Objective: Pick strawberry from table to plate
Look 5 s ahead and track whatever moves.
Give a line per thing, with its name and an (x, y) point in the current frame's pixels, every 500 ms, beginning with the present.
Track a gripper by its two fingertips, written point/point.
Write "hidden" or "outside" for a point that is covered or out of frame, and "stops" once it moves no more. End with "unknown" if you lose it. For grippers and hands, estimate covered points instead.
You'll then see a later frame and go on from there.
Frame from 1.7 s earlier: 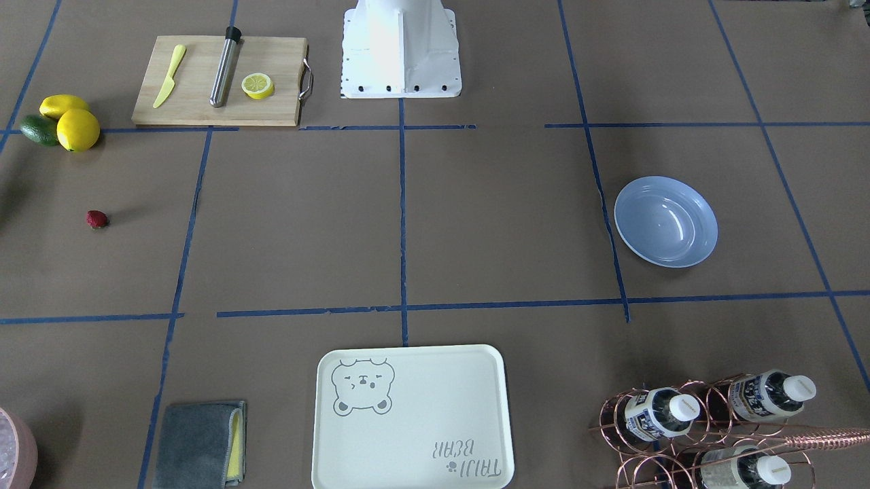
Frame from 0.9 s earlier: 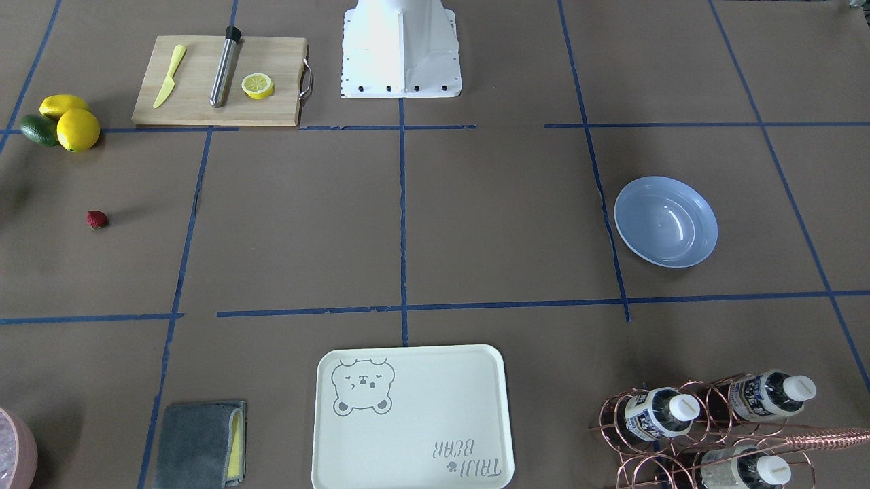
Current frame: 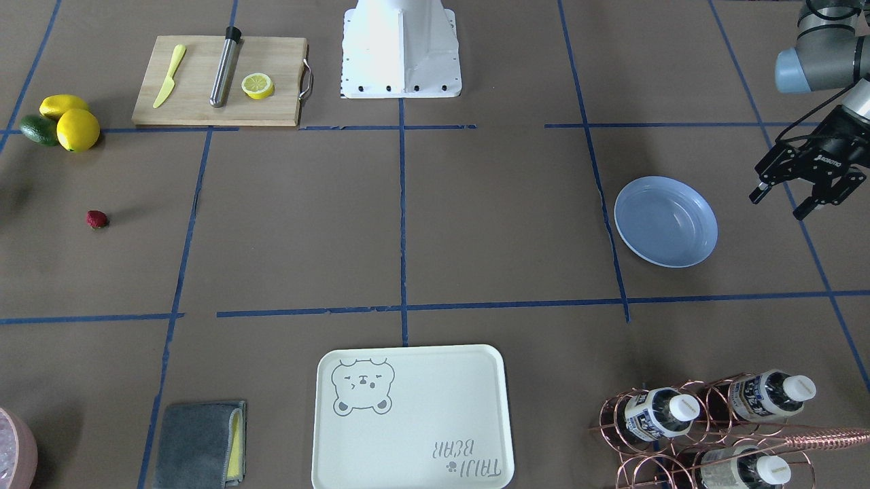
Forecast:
light blue plate: (666, 221) (666, 221) (648, 214) (615, 208) (502, 221) (425, 222) (404, 211) stops
right gripper: (753, 200)/(797, 217) (717, 212)/(743, 220) (693, 211)/(708, 217) (659, 211)/(665, 215) (550, 220)/(557, 224) (474, 220)/(480, 223) (463, 212)/(476, 216) (506, 218)/(542, 228) (548, 224)/(608, 239) outside outside

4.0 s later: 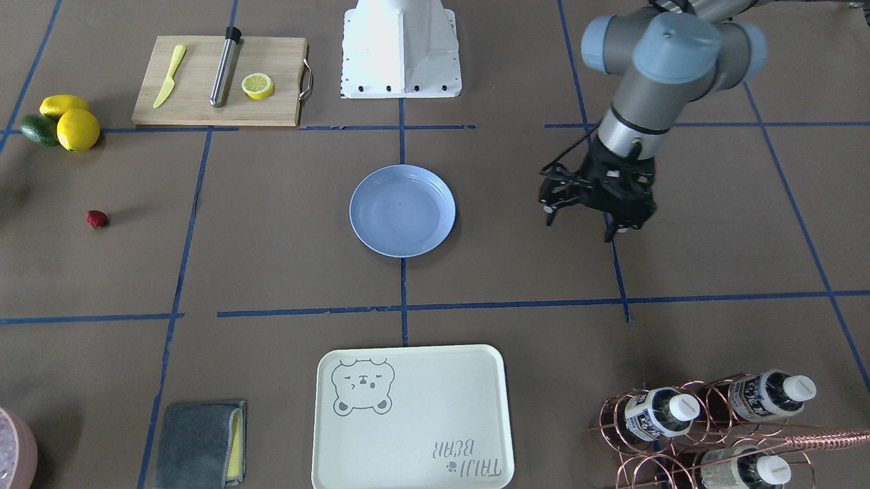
red strawberry: (96, 219) (96, 219) (96, 219) (96, 219) (96, 219) (106, 217) (116, 216) (158, 222) (250, 225) (349, 221) (395, 216)
left gripper: outside outside outside (53, 217)/(11, 232) (98, 224)/(37, 240) (111, 221)/(66, 234) (123, 219)/(96, 228) (168, 226)/(152, 233) (260, 231)/(243, 236) (359, 228)/(342, 231) (407, 224)/(383, 228)

